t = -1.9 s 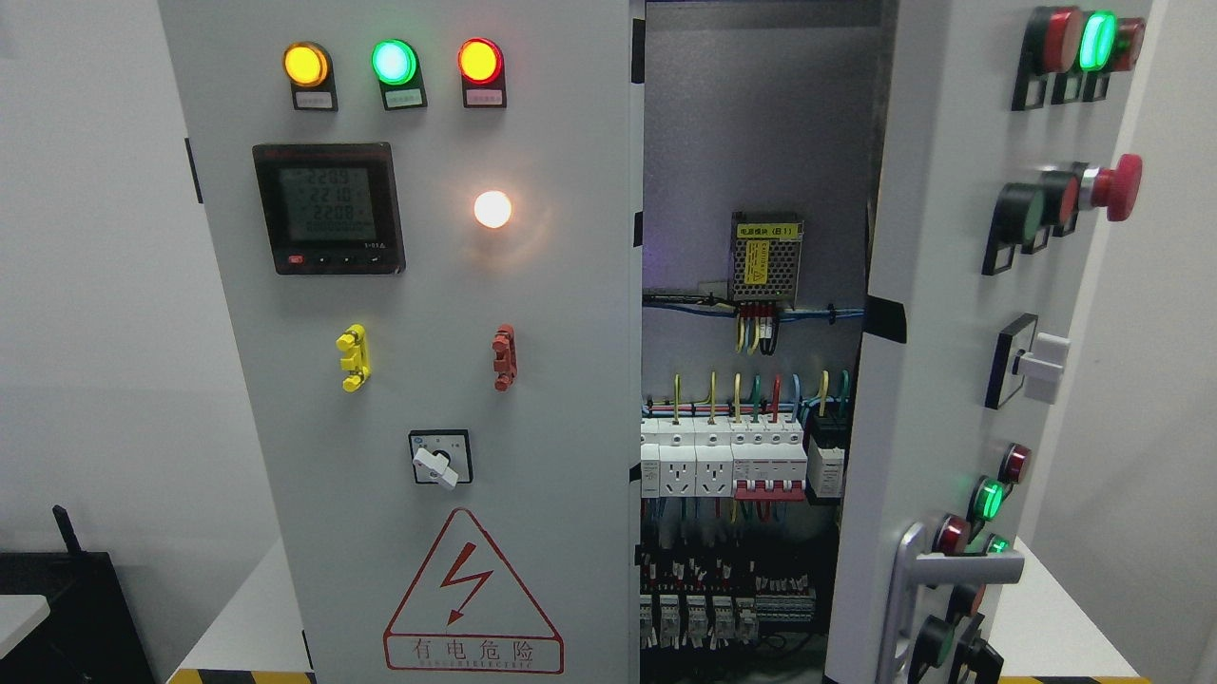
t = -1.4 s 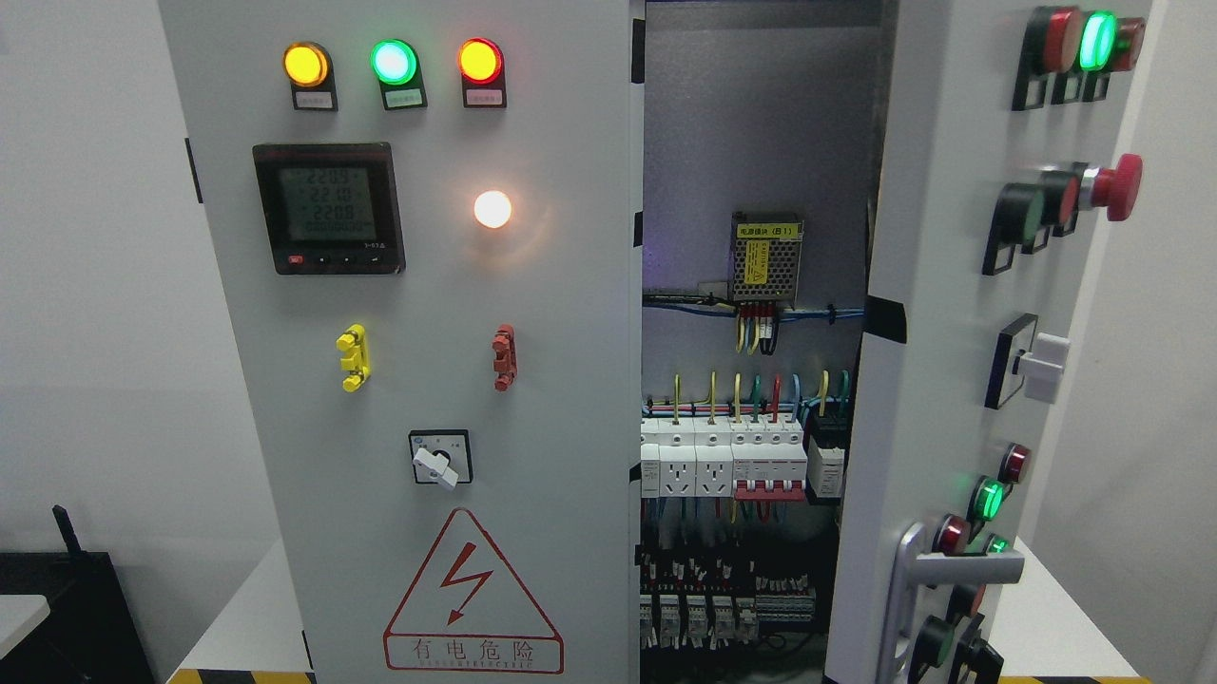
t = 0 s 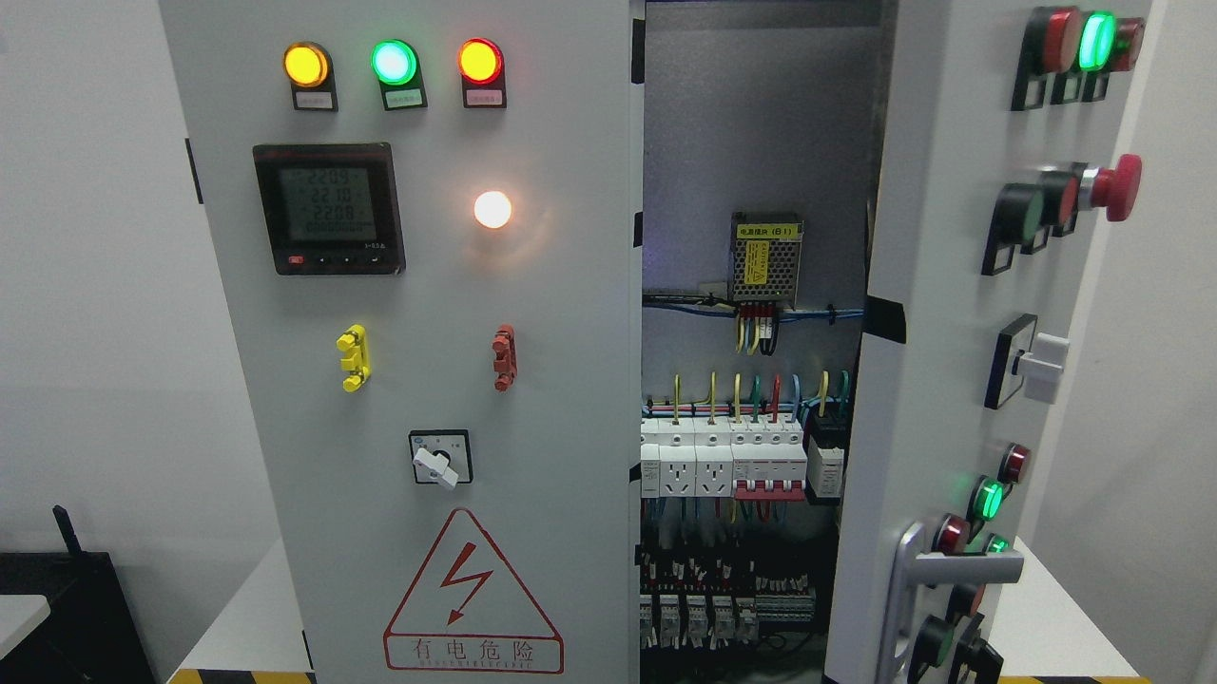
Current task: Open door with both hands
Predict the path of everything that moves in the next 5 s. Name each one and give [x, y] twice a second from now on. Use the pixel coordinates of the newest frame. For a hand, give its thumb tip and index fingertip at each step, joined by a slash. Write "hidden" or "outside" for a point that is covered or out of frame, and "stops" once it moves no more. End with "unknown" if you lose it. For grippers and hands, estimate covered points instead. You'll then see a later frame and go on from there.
left hand: outside outside outside outside outside [0, 523]/[25, 502] [0, 447]/[72, 445] [18, 403]/[152, 420] [47, 417]/[232, 442] [77, 430]/[312, 465] [195, 402]/[417, 445]

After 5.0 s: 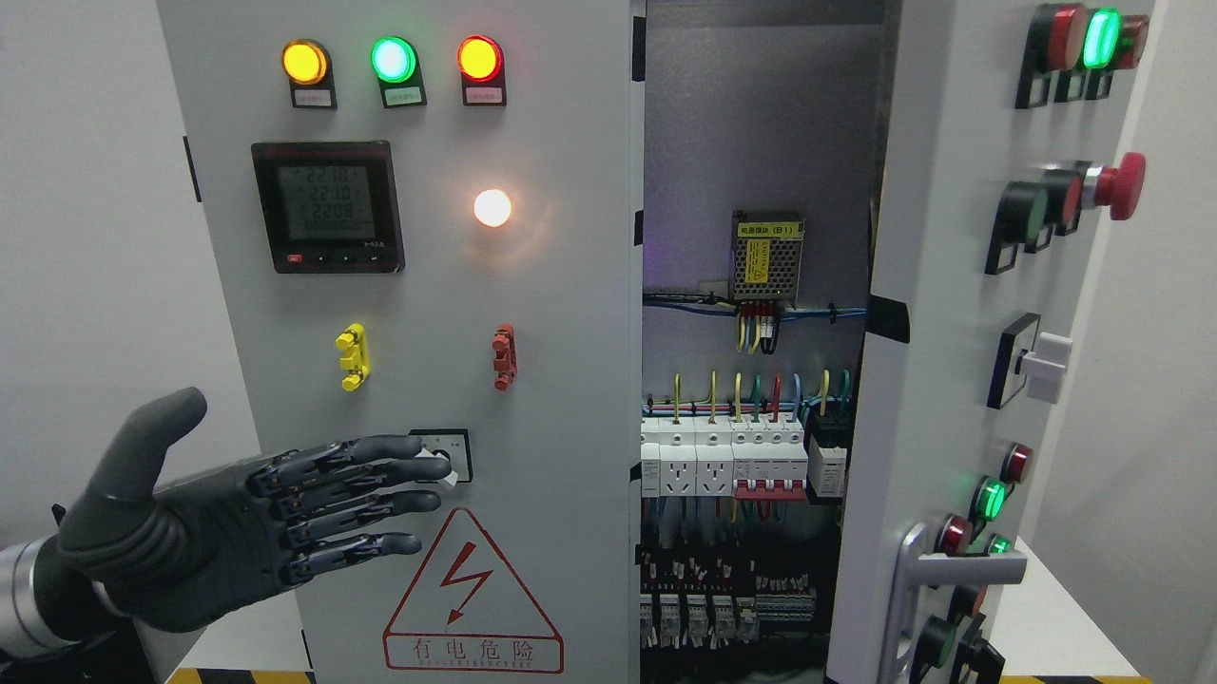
grey cabinet door with handle and buttons: [985, 350] [985, 350] [985, 350] [993, 350] [1002, 350] [1018, 350] [1063, 353] [1107, 356] [1136, 359] [1147, 364] [1153, 369]
left hand: [198, 401]/[418, 445] [312, 329]/[529, 388] [472, 240]/[663, 318] [603, 240]/[761, 327] [727, 263]/[850, 356] [841, 279]/[939, 380] [914, 271]/[1025, 377] [987, 262]/[1111, 375] [1088, 266]/[1188, 382] [1184, 291]/[1215, 401] [1215, 323]/[1215, 437]

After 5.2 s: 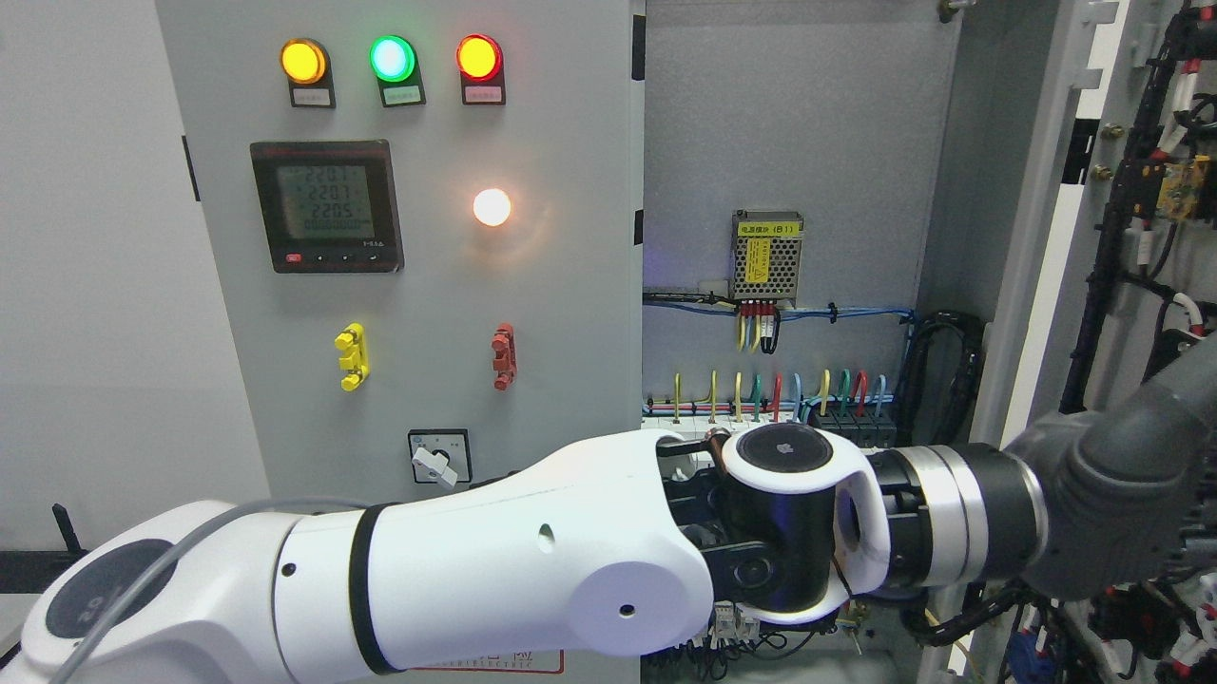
left hand: [1215, 336]/[1215, 456] [1215, 357]/[1215, 475] [1215, 367]/[1215, 475] [942, 388]/[1044, 484] outside outside outside outside outside outside outside

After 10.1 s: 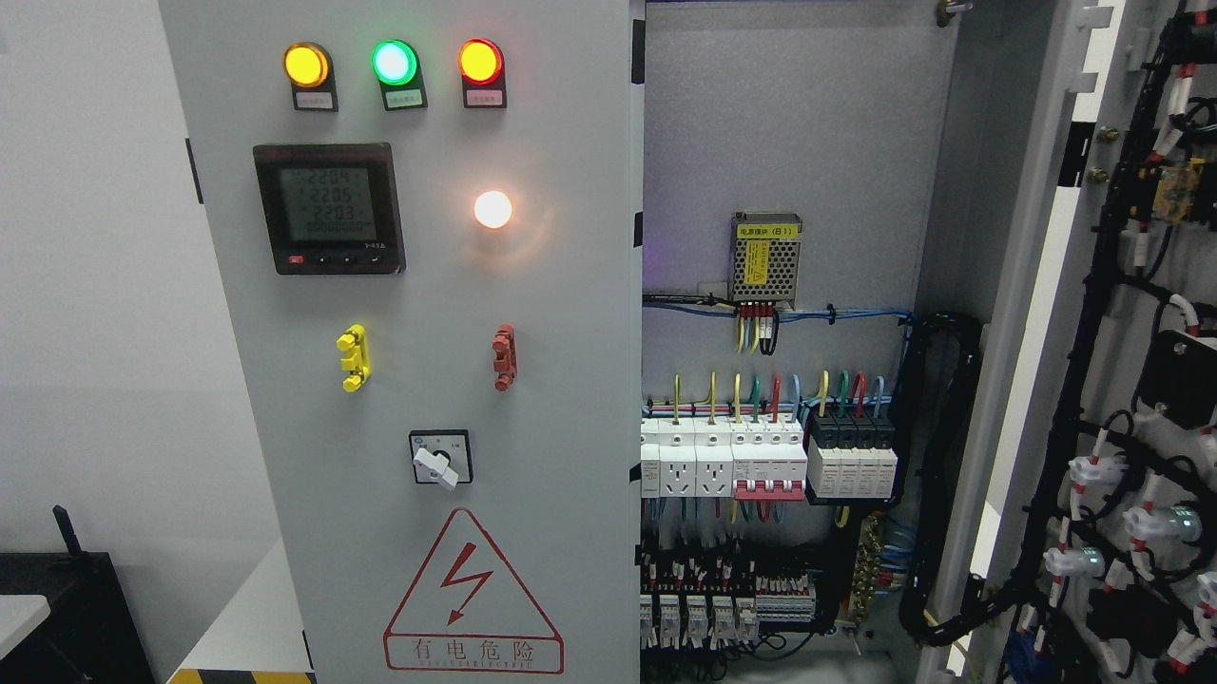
left hand: outside outside outside outside outside [763, 682]/[733, 643] [747, 659]/[716, 609] [729, 625]/[700, 581] [713, 597]/[687, 559] [702, 574]/[680, 543] [694, 557]/[673, 530]

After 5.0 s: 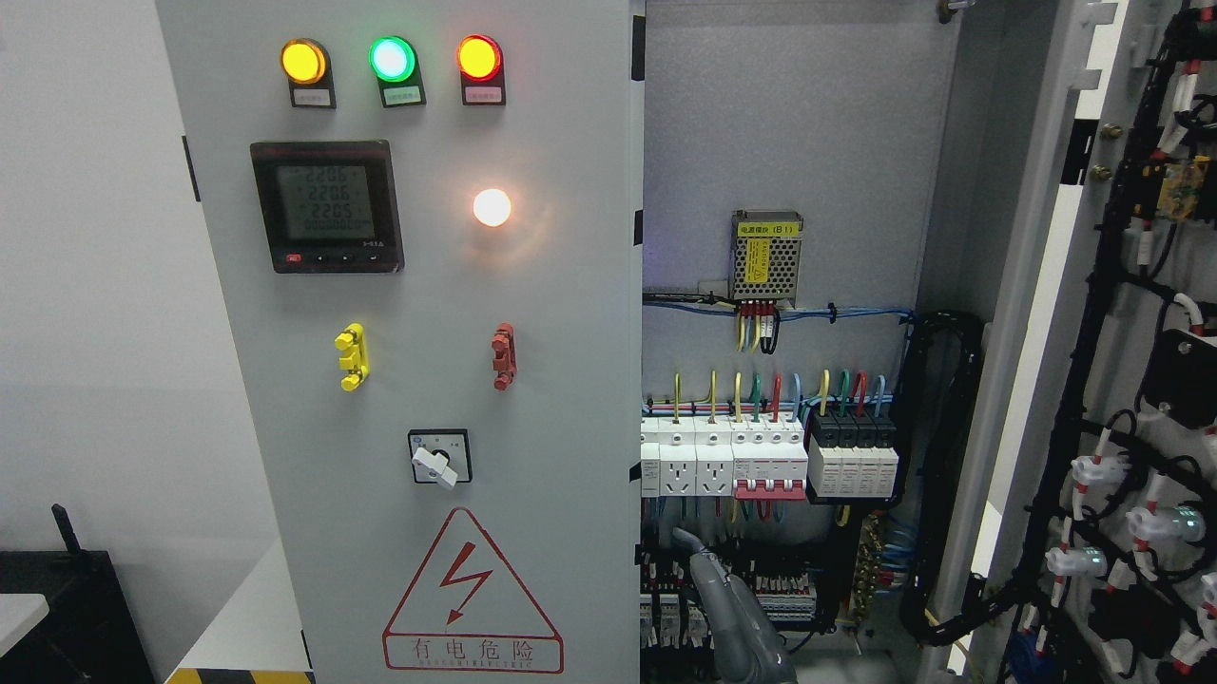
left hand: [694, 557]/[673, 530] [692, 546]/[670, 522] [688, 538]/[666, 515] [684, 533]/[661, 510] [678, 530]/[655, 508] [675, 528]/[651, 505] [672, 527]/[645, 506] [672, 528]/[643, 509] [670, 522]/[646, 516] [655, 509]/[643, 531] [646, 507]/[637, 532]

